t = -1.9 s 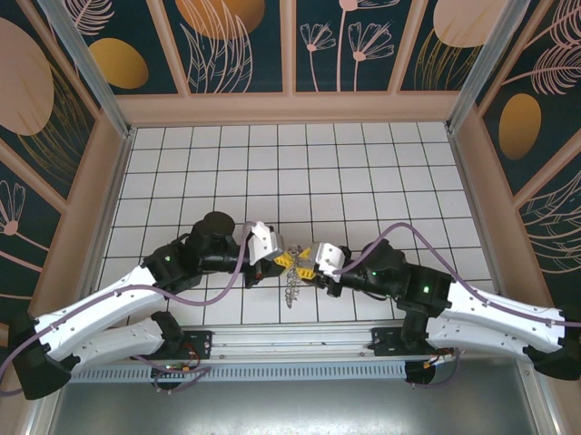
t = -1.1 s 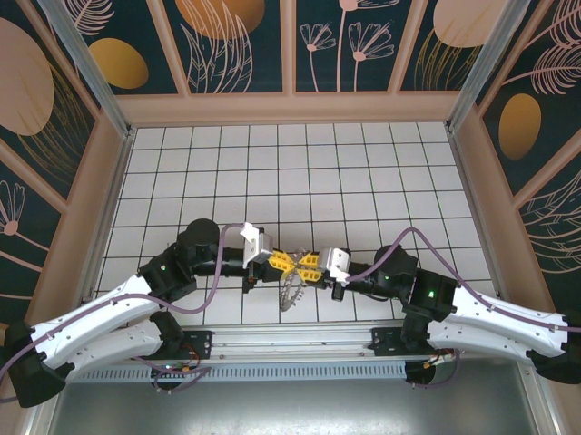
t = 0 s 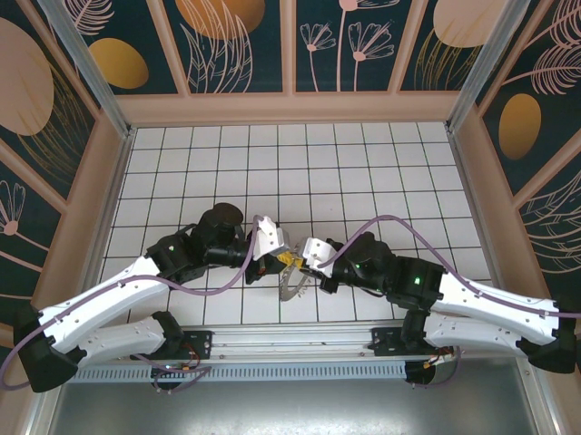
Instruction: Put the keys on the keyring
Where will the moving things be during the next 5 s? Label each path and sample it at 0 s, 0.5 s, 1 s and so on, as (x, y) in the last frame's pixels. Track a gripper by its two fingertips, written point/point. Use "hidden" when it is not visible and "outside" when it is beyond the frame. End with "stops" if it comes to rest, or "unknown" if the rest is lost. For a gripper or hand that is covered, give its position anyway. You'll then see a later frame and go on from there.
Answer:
robot's left gripper: (293, 261)/(293, 261) (295, 260)/(295, 260) (297, 259)/(297, 259) (296, 257)/(296, 257) (296, 257)/(296, 257) (296, 256)/(296, 256) (296, 256)/(296, 256) (294, 243)/(295, 254) (294, 242)/(296, 257) (296, 246)/(297, 257) (299, 245)/(300, 257)
robot's right gripper: (297, 260)/(298, 260) (300, 263)/(302, 256) (300, 260)/(301, 257) (300, 258)/(301, 257) (304, 261)/(308, 250) (298, 261)/(301, 253) (299, 260)/(300, 258) (300, 258)/(301, 257) (303, 254)/(303, 253) (303, 253)/(303, 252) (300, 258)/(301, 257)

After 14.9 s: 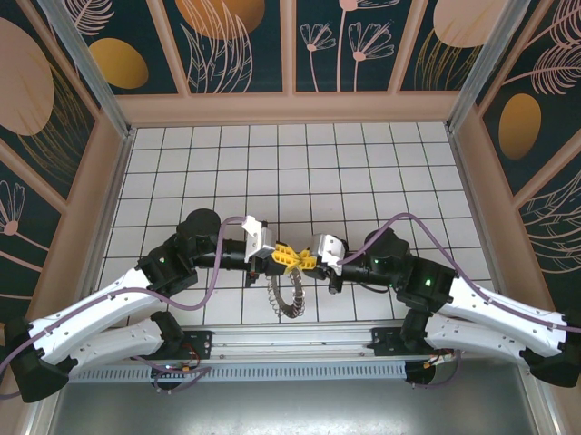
metal disc with keyrings: (286, 285) (296, 275) (292, 270) (299, 252) (316, 222) (318, 186) (315, 181) (317, 198) (319, 216) stops
robot's left gripper: (299, 260)/(299, 260) (298, 258)/(298, 259) (296, 252)/(296, 253) (292, 237)/(297, 253) (275, 228)/(288, 241) (275, 220)/(289, 232) (275, 217)/(290, 230) (283, 220)/(298, 233) (277, 207)/(304, 225) (213, 186)/(247, 182) (169, 199)/(202, 188)
robot's right gripper: (296, 262)/(296, 261) (305, 259)/(306, 259) (309, 256)/(310, 255) (312, 240)/(313, 239) (325, 202)/(325, 202) (327, 159)/(327, 159) (324, 189)/(324, 188) (322, 230)/(324, 229) (312, 238)/(322, 234) (366, 188)/(397, 187) (389, 206)/(419, 209)

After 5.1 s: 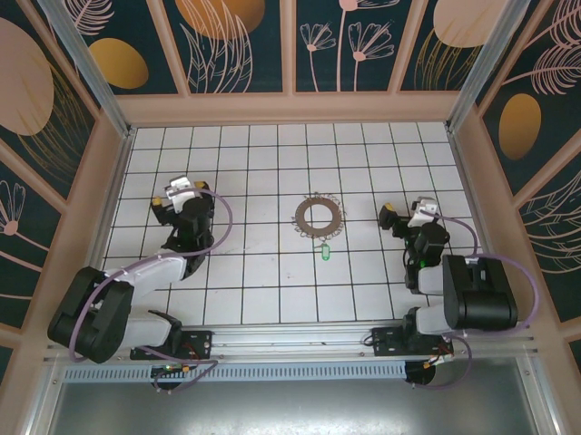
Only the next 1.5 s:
robot's left gripper: (161, 197)/(193, 185) (143, 202)/(174, 189) (148, 199)/(181, 190) (152, 202)/(185, 195)

